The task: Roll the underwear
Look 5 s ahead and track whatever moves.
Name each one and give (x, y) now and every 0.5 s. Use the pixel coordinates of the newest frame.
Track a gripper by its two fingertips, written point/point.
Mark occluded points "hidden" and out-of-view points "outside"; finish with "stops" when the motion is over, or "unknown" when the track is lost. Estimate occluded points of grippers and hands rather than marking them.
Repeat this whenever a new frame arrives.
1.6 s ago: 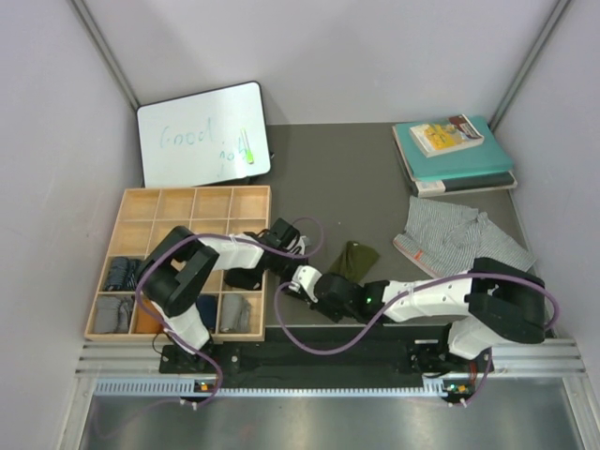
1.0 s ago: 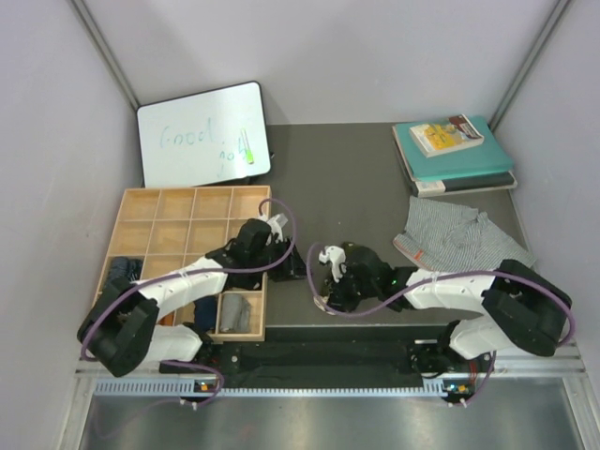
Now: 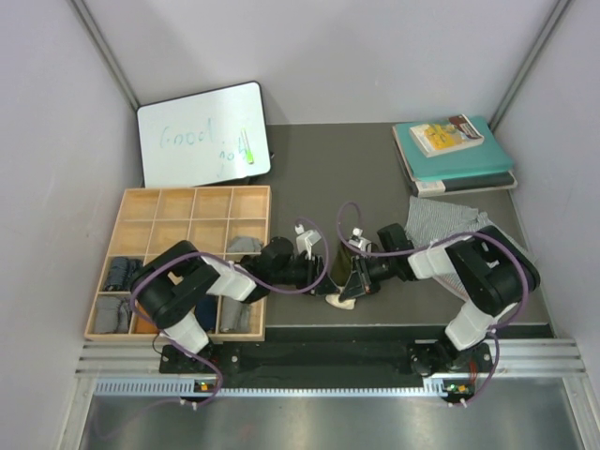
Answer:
olive green underwear: (346, 270) (348, 269) (349, 269) (349, 269) (349, 269) (349, 269) (348, 269) (344, 270) (337, 274) (334, 276) (331, 278)
robot's left gripper: (334, 289)/(340, 291) (339, 290)/(339, 290) (337, 288)/(337, 288) (337, 287)/(337, 287) (325, 278)/(339, 276) (324, 286)/(338, 285) (334, 287)/(334, 287) (330, 288)/(330, 288) (319, 295)/(319, 295) (316, 297)/(316, 297) (306, 301)/(317, 296)
robot's right gripper: (340, 299)/(341, 299) (339, 292)/(351, 292) (349, 292)/(366, 292) (348, 294)/(355, 294) (352, 293)/(352, 293) (351, 294)/(351, 294) (350, 294)/(350, 294) (342, 277)/(359, 271) (324, 310)/(338, 290) (326, 310)/(332, 299) (325, 303)/(326, 303)

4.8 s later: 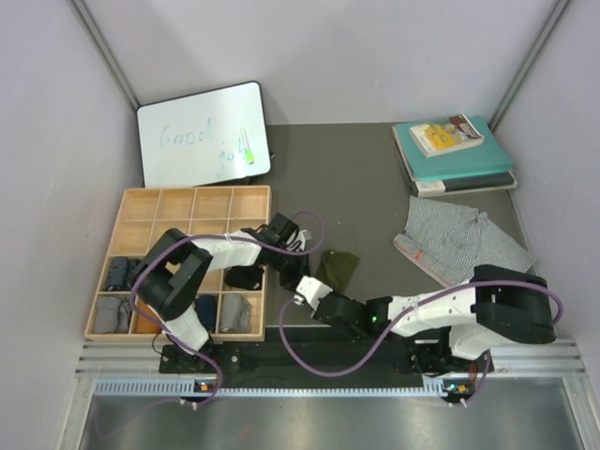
robot's left gripper: (316, 297)/(316, 297) (303, 283)/(315, 279) (311, 282)/(320, 284) (317, 288)/(326, 291) (321, 293)/(324, 294) (323, 289)/(323, 289) (323, 287)/(323, 287) (323, 286)/(323, 286) (316, 279)/(327, 278) (311, 277)/(324, 279) (321, 282)/(323, 283)
robot's right gripper: (326, 302)/(326, 302) (324, 307)/(324, 307) (325, 303)/(325, 303) (326, 301)/(326, 301) (328, 300)/(328, 300) (328, 295)/(339, 291) (334, 297)/(349, 295) (330, 296)/(337, 294) (336, 294)/(336, 294) stops

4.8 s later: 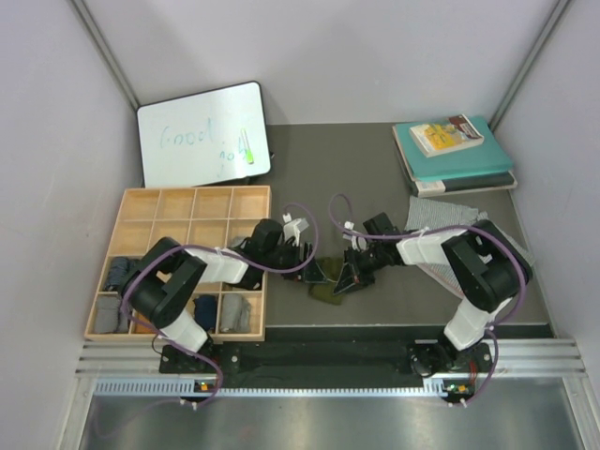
olive green underwear: (328, 281) (329, 281) (330, 280) (331, 279) (331, 278) (331, 279) (331, 279) (334, 277) (339, 275) stops
robot's left gripper: (314, 279)/(326, 280) (323, 282)/(323, 282) (323, 283)/(323, 283) (321, 284)/(321, 284) (319, 284)/(319, 284) (307, 276)/(320, 271) (311, 270)/(323, 270) (322, 276)/(332, 277) (334, 272)/(334, 272) stops
robot's right gripper: (336, 293)/(337, 293) (336, 289)/(345, 290) (325, 292)/(338, 279) (321, 307)/(332, 288) (324, 292)/(326, 289) (330, 288)/(330, 288) (331, 281)/(332, 281) (336, 276)/(336, 276) (338, 271)/(343, 272) (348, 248)/(359, 249) (344, 264)/(355, 266)

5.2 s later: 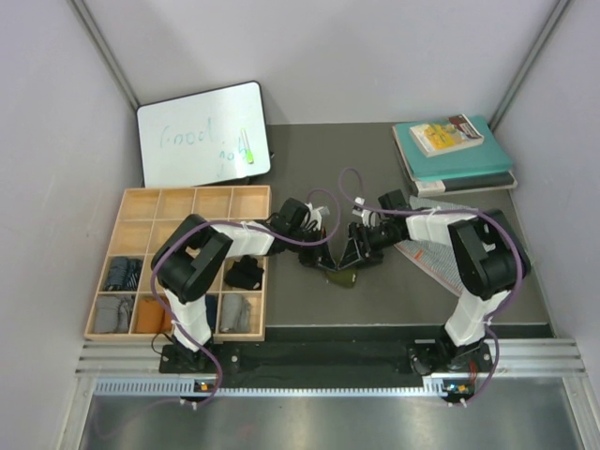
olive green underwear: (341, 274) (340, 272) (324, 217) (251, 223) (205, 269) (202, 268) (202, 274) stops
robot's left gripper: (335, 270)/(336, 270) (322, 266)/(335, 264) (248, 216)/(273, 207) (187, 211)/(217, 198) (150, 213)/(182, 195) (154, 216)/(186, 199) (155, 216)/(186, 199) (156, 217)/(188, 200) (157, 217)/(188, 200) (160, 218)/(191, 202) (168, 218)/(199, 203)
robot's right gripper: (339, 268)/(350, 269) (347, 267)/(347, 267) (333, 216)/(333, 216) (261, 219)/(261, 219) (210, 270)/(210, 270) (208, 270)/(208, 270) (205, 280)/(205, 279) (205, 290)/(212, 271) (208, 290)/(218, 261) (291, 238)/(312, 221) (391, 233)/(421, 238)

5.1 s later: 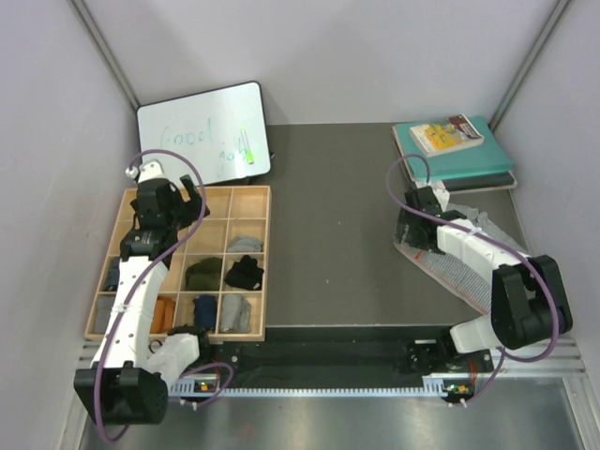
grey striped underwear: (464, 251) (464, 251) (463, 251) (461, 250) (435, 252) (389, 256) (379, 257) (376, 257) (384, 258) stops
robot's left gripper: (170, 218)/(201, 203) (175, 217)/(207, 204) (175, 217)/(207, 204) (175, 217)/(207, 204) (175, 217)/(207, 204) (175, 217)/(207, 204) (185, 215)/(216, 205) (207, 214)/(237, 206) (297, 238)/(320, 234) (332, 242)/(349, 238) (344, 242)/(350, 241)
robot's right gripper: (402, 240)/(431, 247) (403, 242)/(421, 249) (393, 237)/(410, 244) (392, 234)/(406, 239) (393, 240)/(393, 240) (330, 252)/(330, 252) (310, 254)/(310, 254) (368, 265)/(368, 265) (393, 281)/(393, 281) (389, 282)/(389, 282) (387, 284)/(387, 284)

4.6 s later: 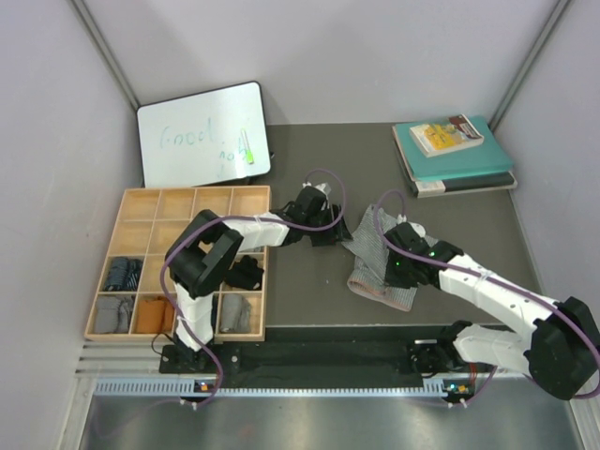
grey striped underwear: (385, 259) (387, 259) (389, 258) (391, 263) (392, 265) stops
robot's left gripper: (335, 242)/(351, 238) (346, 242)/(349, 242) (356, 242)/(356, 242) (392, 223)/(392, 223) (415, 234)/(415, 234) (421, 237)/(421, 237) (425, 244)/(425, 244) (421, 240)/(439, 240) (373, 232)/(396, 232) (376, 224)/(400, 226) (353, 242)/(375, 242)
robot's right gripper: (388, 282)/(388, 282) (388, 285)/(388, 285) (393, 287)/(393, 287) (403, 287)/(403, 287) (409, 291)/(409, 291) (412, 293)/(412, 293) (407, 291)/(421, 295) (402, 274)/(427, 284) (371, 276)/(387, 278) (382, 264)/(400, 266) (399, 259)/(427, 270)

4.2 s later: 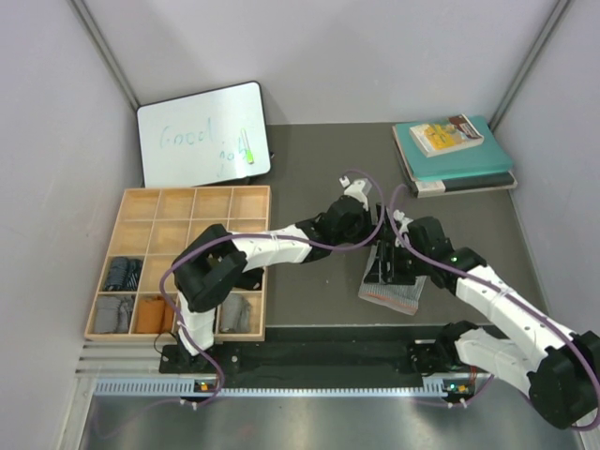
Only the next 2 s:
robot's left gripper: (372, 233)/(396, 234) (368, 216)/(392, 215) (344, 266)/(365, 266) (354, 281)/(371, 279) (359, 287)/(372, 285)
robot's right gripper: (369, 278)/(384, 279) (387, 261)/(410, 264) (405, 256)/(433, 269) stops

